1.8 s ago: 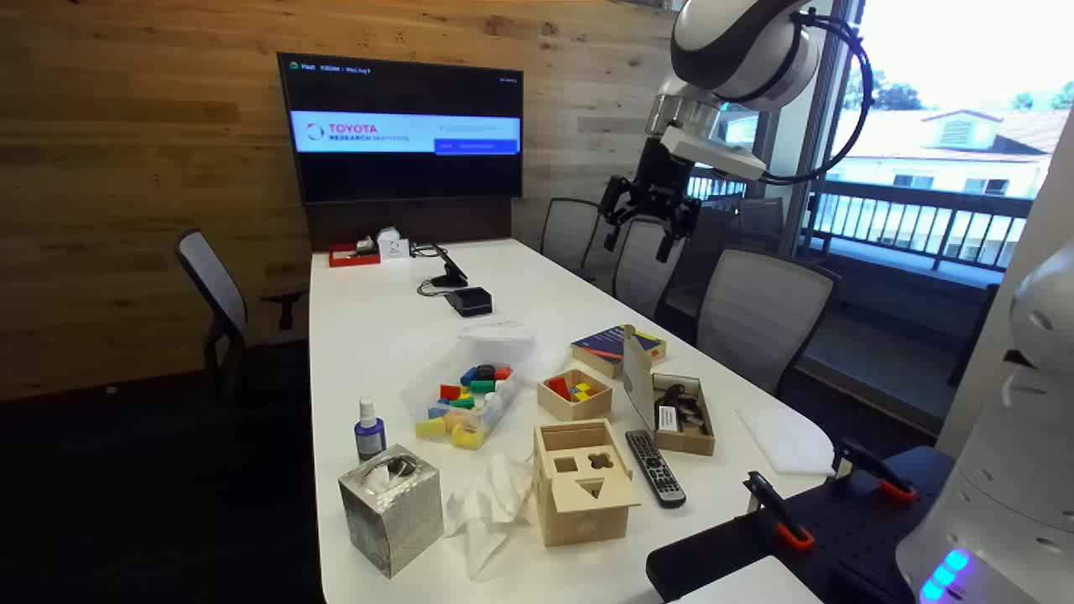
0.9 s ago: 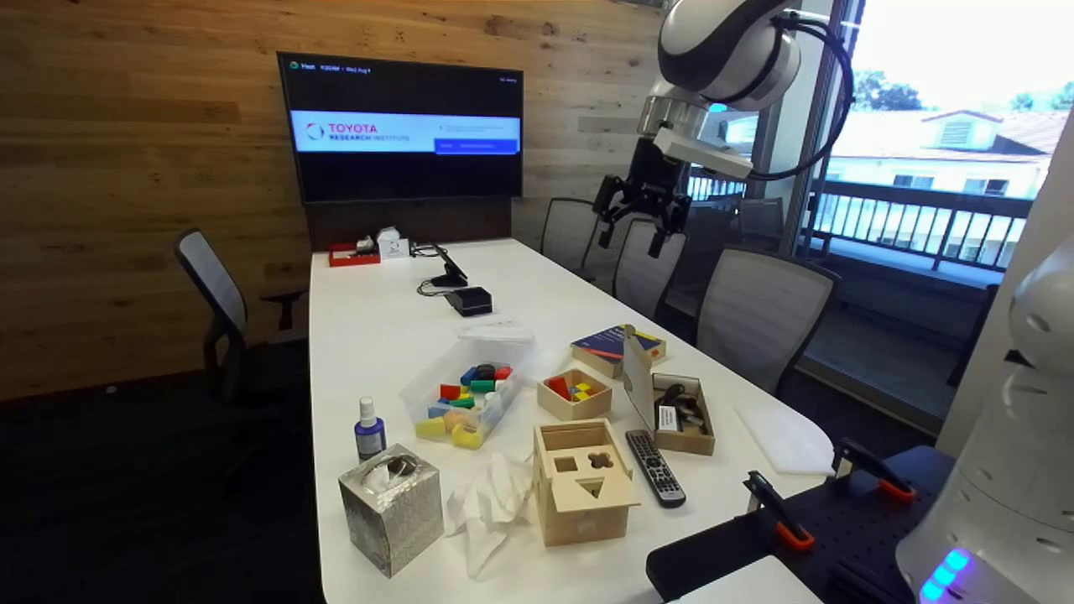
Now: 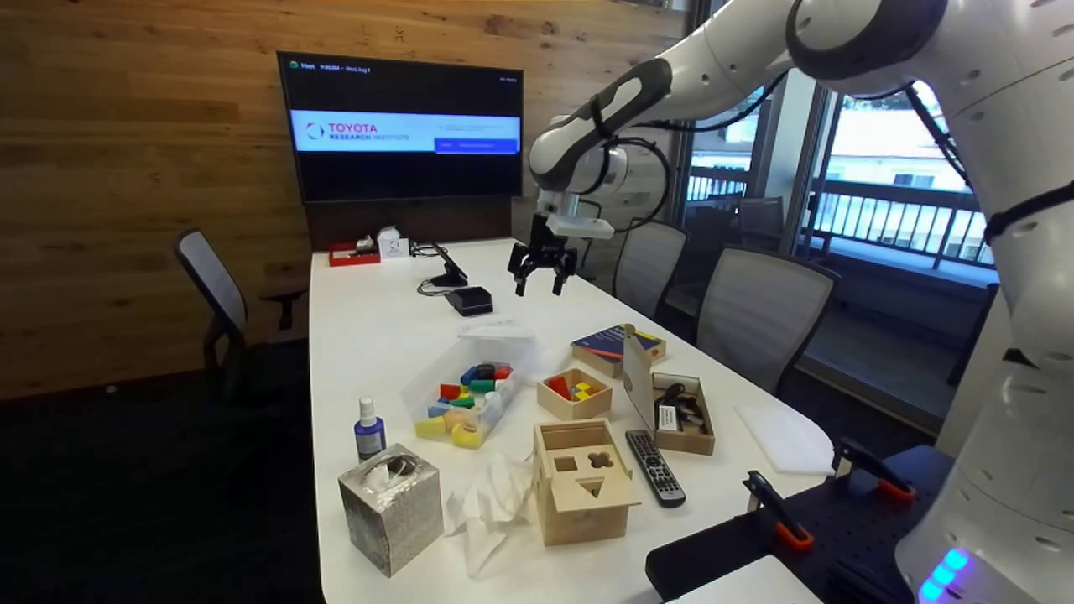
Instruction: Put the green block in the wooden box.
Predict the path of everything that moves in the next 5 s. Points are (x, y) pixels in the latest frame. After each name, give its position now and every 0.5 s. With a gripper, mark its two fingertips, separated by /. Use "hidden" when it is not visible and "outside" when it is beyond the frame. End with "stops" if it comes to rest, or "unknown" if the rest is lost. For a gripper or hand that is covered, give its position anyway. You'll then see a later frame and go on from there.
green block: (482, 386) (482, 386) (482, 386) (484, 387) (487, 388) (491, 389) (499, 392) (502, 396) (503, 396) (510, 397) (519, 398)
clear plastic bin of colorful blocks: (468, 391) (468, 391) (468, 391) (469, 392) (471, 393) (476, 396) (487, 398) (494, 403) (496, 403) (506, 403) (517, 403)
gripper: (555, 294)/(522, 295) (522, 336)/(491, 341) (503, 365)/(473, 375) (508, 378)/(479, 391) (508, 384)/(479, 396) (512, 393)/(483, 407) (524, 394)/(496, 408) (527, 389)/(498, 402) (524, 397)/(495, 410) (526, 404)/(497, 418) (541, 407)/(512, 422)

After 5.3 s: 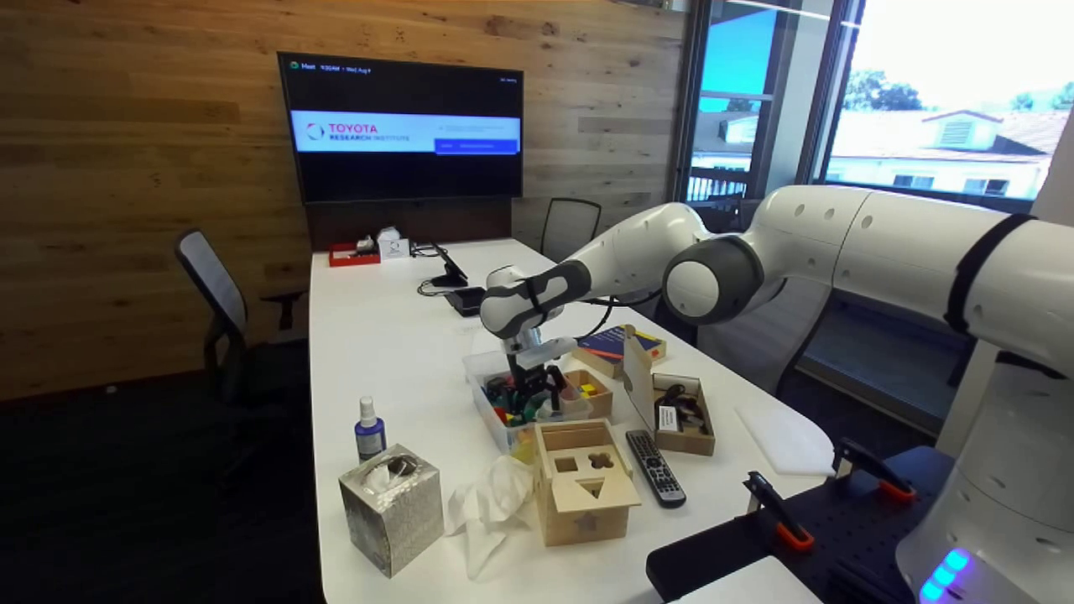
gripper: (555, 412)/(526, 428) (567, 426)/(548, 436) (557, 432)/(556, 432) (542, 408)/(542, 408) (536, 400)/(526, 404) (534, 400)/(505, 410) (534, 396)/(500, 404) (541, 400)/(506, 407) (536, 399)/(501, 405) stops

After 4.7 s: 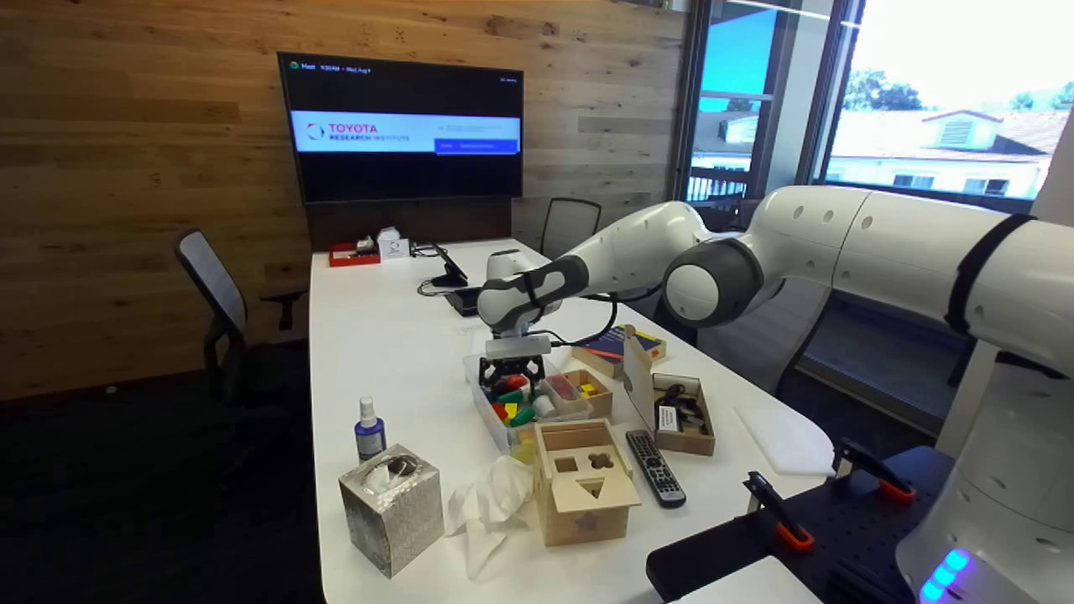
green block: (513, 398) (513, 398) (520, 399) (518, 405) (516, 407) (514, 392) (525, 363) (548, 353) (566, 366) (576, 378) (581, 386)
gripper: (531, 395)/(494, 399) (538, 400)/(503, 401) (546, 412)/(511, 412) (538, 422)/(519, 422) (534, 421)/(521, 421) (523, 393)/(510, 392) (533, 363)/(521, 362) (558, 353)/(546, 351) (580, 363)/(569, 361) (592, 375)/(578, 374) (567, 361)/(536, 356)

